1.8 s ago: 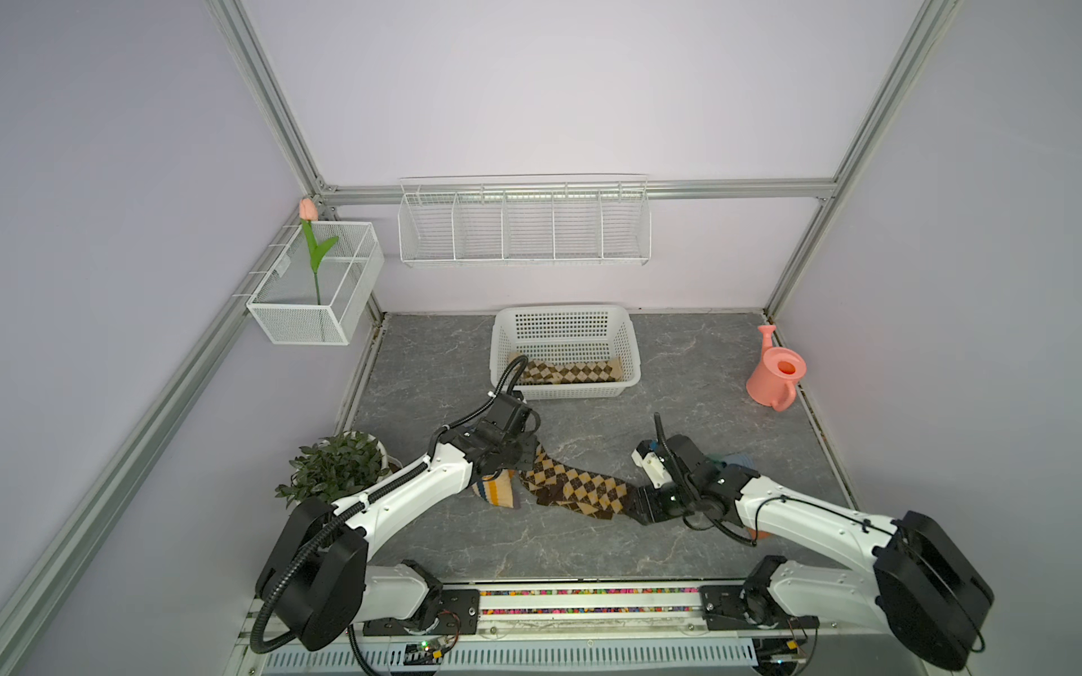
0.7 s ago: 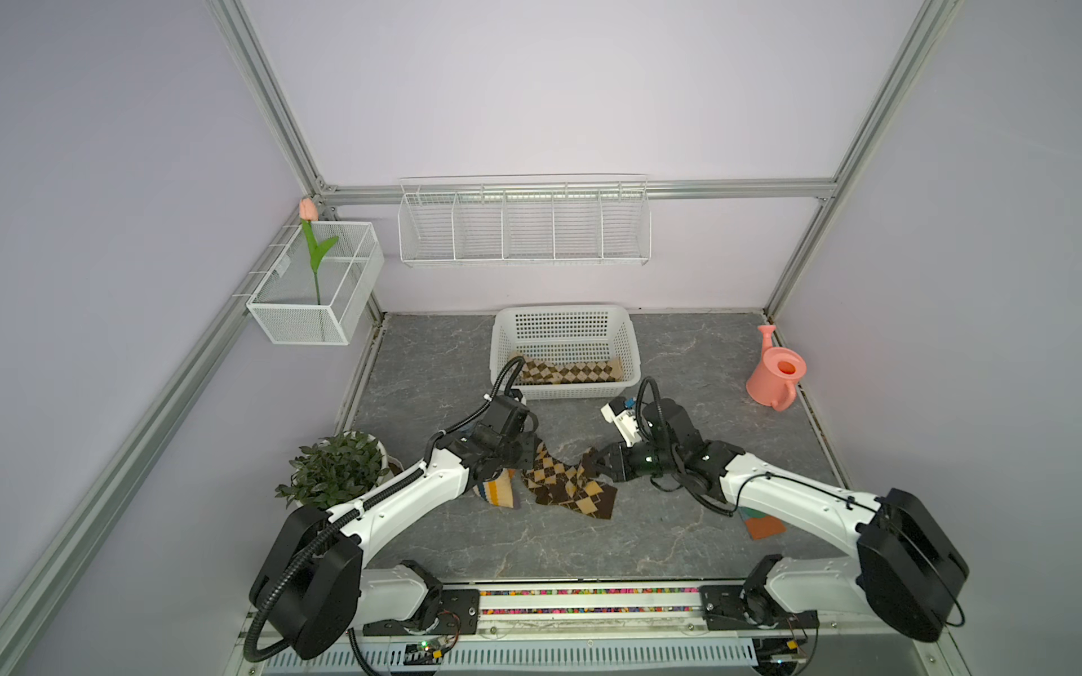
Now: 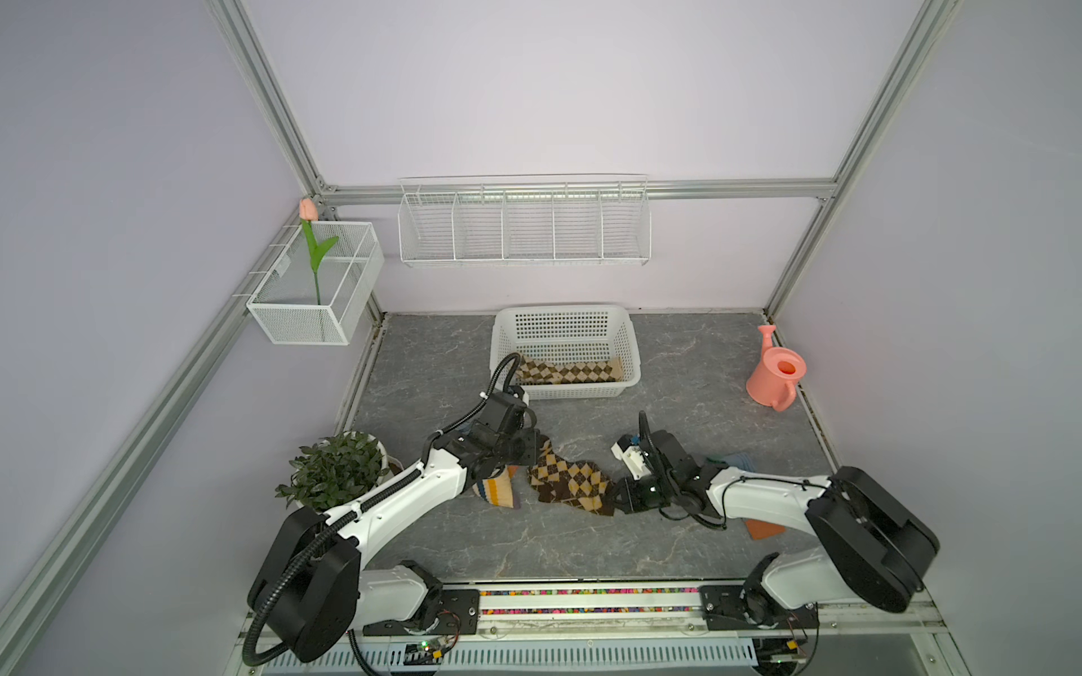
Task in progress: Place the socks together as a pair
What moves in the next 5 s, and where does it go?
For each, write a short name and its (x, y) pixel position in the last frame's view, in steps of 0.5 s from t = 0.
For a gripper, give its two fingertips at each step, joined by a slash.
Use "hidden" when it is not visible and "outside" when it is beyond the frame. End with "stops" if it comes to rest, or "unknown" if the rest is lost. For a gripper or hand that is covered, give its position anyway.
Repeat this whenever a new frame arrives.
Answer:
brown and yellow argyle sock: (571, 478) (573, 477) (571, 475) (579, 468) (585, 465) (586, 465) (586, 464) (589, 459) (590, 460) (582, 463) (582, 464)
brown and yellow argyle sock: (573, 485) (574, 484) (573, 481) (581, 473) stops
robot's left gripper: (534, 443)/(534, 443) (534, 442)/(534, 442) (524, 444)/(524, 444) (523, 455)/(523, 455) (526, 464)/(527, 464) (525, 458)/(525, 458) (525, 458)/(525, 458) (523, 457)/(523, 457) (527, 455)/(527, 455) (526, 465)/(526, 465) (526, 456)/(526, 456)
robot's right gripper: (605, 499)/(608, 498) (622, 483)/(636, 477) (597, 509)/(610, 502) (619, 482)/(632, 478) (624, 464)/(637, 457) (640, 496)/(654, 492) (625, 479)/(635, 477) (646, 473)/(647, 473) (650, 461)/(654, 460) (599, 460)/(611, 453) (577, 485)/(588, 476)

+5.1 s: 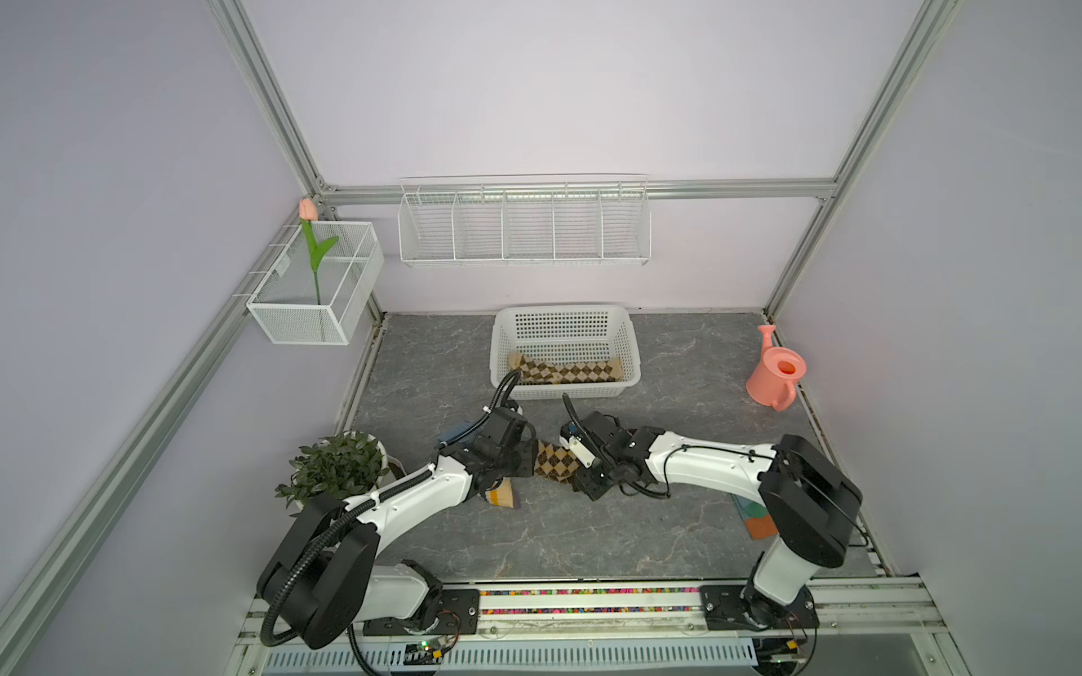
robot's right gripper: (576, 483)/(587, 473) (579, 475)/(582, 472) (575, 464)/(576, 463) (573, 491)/(575, 489) (596, 471)/(612, 462) (630, 453)/(648, 451) (627, 446)/(632, 445) (625, 448)/(626, 447) (633, 478)/(640, 476) (631, 460)/(647, 459) (617, 459)/(621, 458)

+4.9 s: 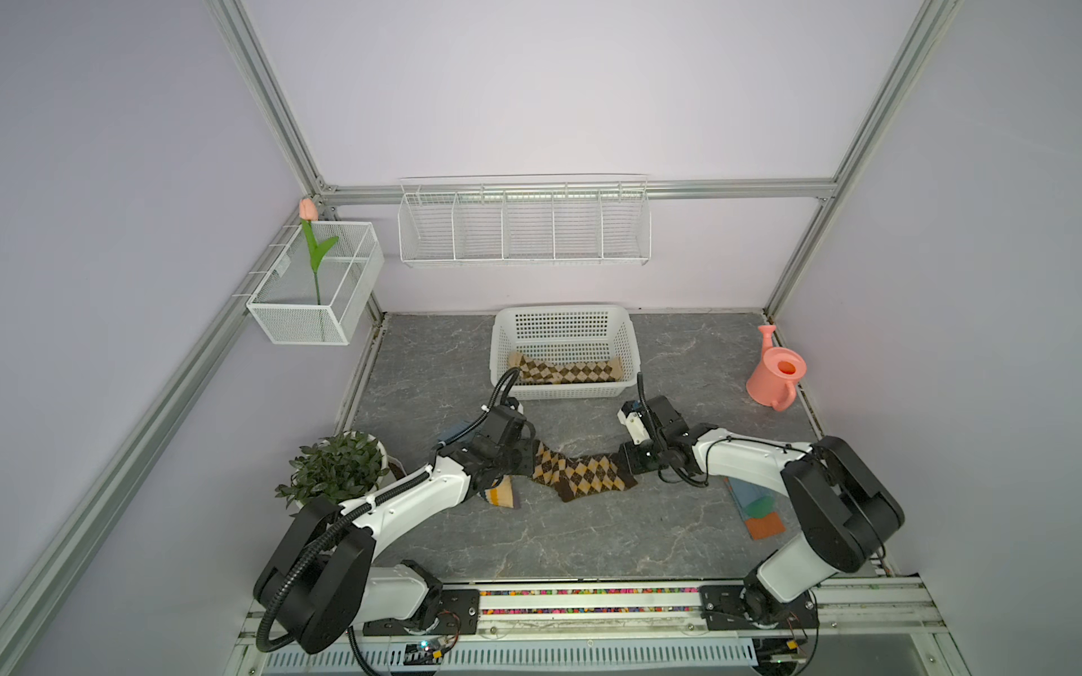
brown and yellow argyle sock: (580, 470) (583, 463) (590, 392) (577, 376) (564, 360) stops
brown and yellow argyle sock: (582, 475) (585, 466) (590, 395) (577, 379) (564, 363) stops
tan and purple striped sock: (485, 475) (485, 475) (485, 475) (485, 475) (485, 475) (485, 475) (485, 475) (485, 475) (485, 475) (485, 477) (556, 465)
tan and purple striped sock: (484, 478) (484, 478) (484, 478) (484, 478) (484, 478) (484, 478) (484, 478) (484, 478) (484, 478) (484, 478) (548, 468)
blue sock with orange cuff: (473, 450) (473, 450) (473, 450) (473, 450) (473, 450) (473, 450) (473, 450) (473, 450) (473, 450) (473, 453) (514, 463)
robot's left gripper: (527, 453)/(527, 453) (534, 439)/(534, 439) (536, 375)/(536, 375) (505, 317)/(505, 317) (509, 328)/(509, 328) (501, 330)/(524, 330) (498, 322)/(528, 322) (447, 449)/(477, 441) (427, 459)/(450, 441) (426, 451)/(448, 433) (450, 447)/(472, 434)
robot's right gripper: (615, 459)/(625, 457) (620, 448)/(621, 448) (630, 374)/(631, 374) (613, 313)/(614, 313) (599, 331)/(600, 331) (602, 332)/(613, 331) (594, 348)/(609, 342) (539, 479)/(551, 465) (471, 478)/(487, 449) (485, 474)/(488, 469) (561, 448)/(562, 447)

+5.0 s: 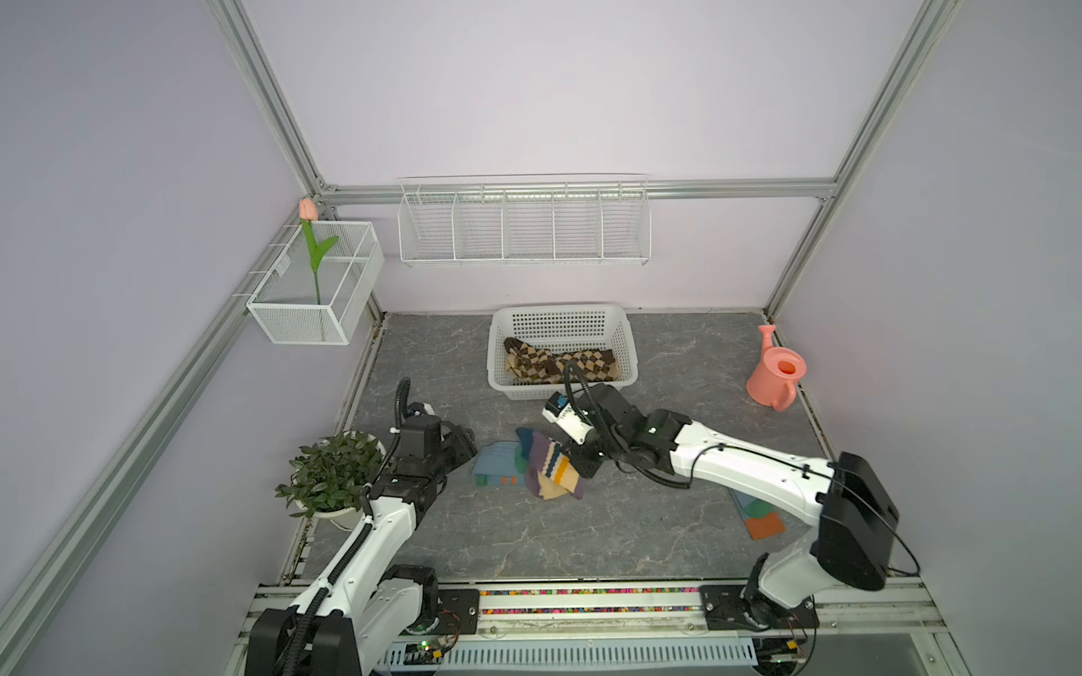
tan and purple striped sock: (556, 465) (631, 453) (649, 456) (647, 461) stops
tan and purple striped sock: (548, 468) (627, 458) (641, 465) stops
blue sock with orange cuff: (514, 463) (517, 468) (517, 468) (517, 468) (512, 468) (507, 468) (493, 466) stops
robot's left gripper: (450, 447)/(472, 434) (498, 440)/(520, 434) (527, 439)/(547, 437) (523, 449)/(543, 446) (522, 449)/(541, 446) (509, 445)/(526, 442) (492, 446)/(509, 442) (488, 434)/(504, 429) (528, 433)/(545, 432) (572, 437)/(590, 437) (572, 437)/(589, 437)
robot's right gripper: (561, 448)/(562, 447) (630, 431)/(634, 429) (638, 442)/(657, 433) (643, 458)/(660, 450) (603, 466)/(617, 458) (607, 460)/(619, 453) (609, 457)/(618, 453) (606, 442)/(607, 441) (607, 441)/(621, 434) (608, 458)/(622, 451) (611, 456)/(614, 455)

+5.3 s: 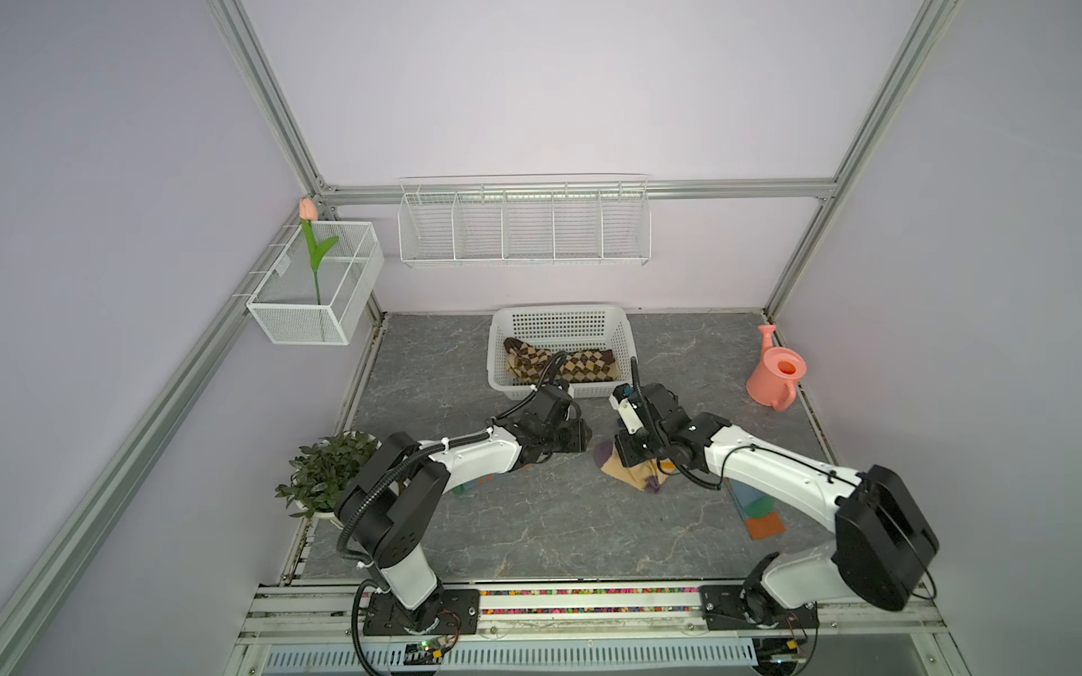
tan and purple striped sock: (639, 463) (642, 428) (656, 429) (667, 429) (672, 429) (665, 434) (644, 449) (629, 463) (646, 470) (654, 476) (631, 466)
tan and purple striped sock: (631, 466) (617, 461) (619, 462) (610, 459) (585, 449) (577, 444) (575, 443) (575, 441) (587, 450) (596, 465) (599, 467)
robot's left gripper: (574, 435)/(591, 435) (579, 449)/(596, 450) (570, 455)/(582, 456) (580, 451)/(581, 451) (568, 401)/(568, 401) (566, 434)/(566, 434) (542, 431)/(542, 431) (530, 437)/(530, 437) (532, 438)/(533, 438) (549, 452)/(549, 452) (554, 449)/(554, 449)
robot's right gripper: (616, 442)/(617, 441) (651, 400)/(653, 399) (673, 394)/(675, 394) (683, 401)/(684, 401) (688, 402)/(690, 401) (683, 404)/(685, 404) (619, 427)/(620, 426) (595, 440)/(597, 440) (634, 440)/(635, 440) (636, 471)/(638, 471) (614, 398)/(615, 397)

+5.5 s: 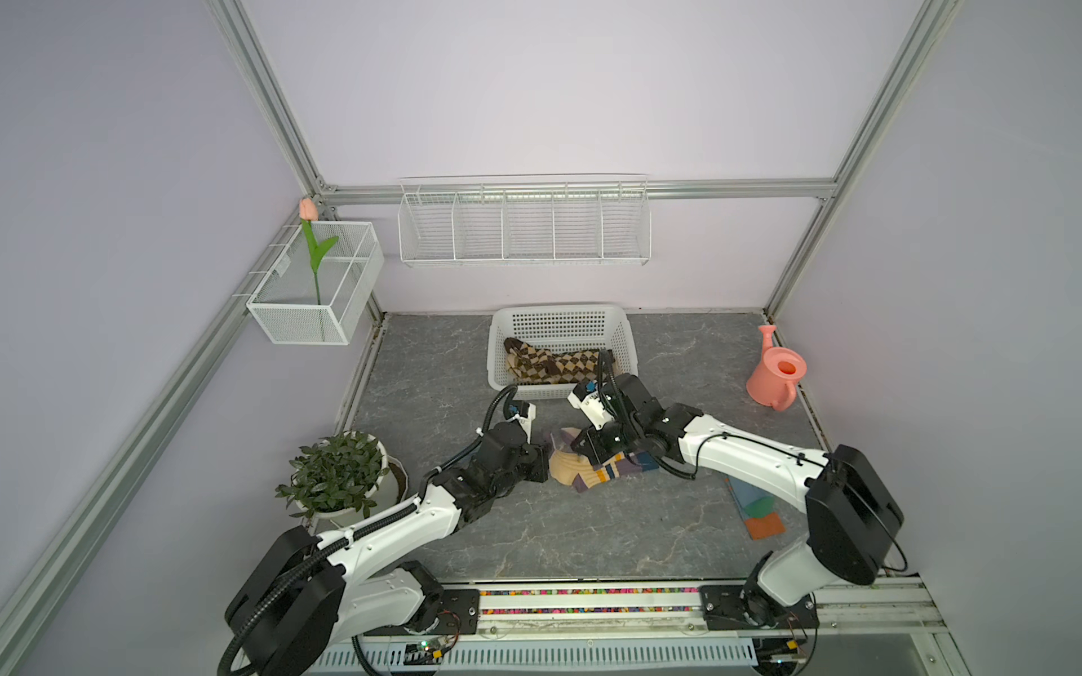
robot's left gripper: (549, 447)/(549, 447) (550, 443)/(551, 443) (542, 445)/(556, 446) (507, 446)/(522, 445) (529, 468)/(542, 467) (540, 466)/(541, 466) (539, 465)/(544, 464) (540, 450)/(550, 449) (535, 454)/(544, 454) (541, 457)/(544, 457) (543, 443)/(543, 443)
robot's right gripper: (571, 445)/(573, 444) (553, 446)/(555, 446) (552, 456)/(554, 454) (558, 450)/(570, 444) (633, 445)/(652, 442) (658, 436)/(683, 436) (654, 434)/(670, 435) (658, 429)/(662, 430) stops

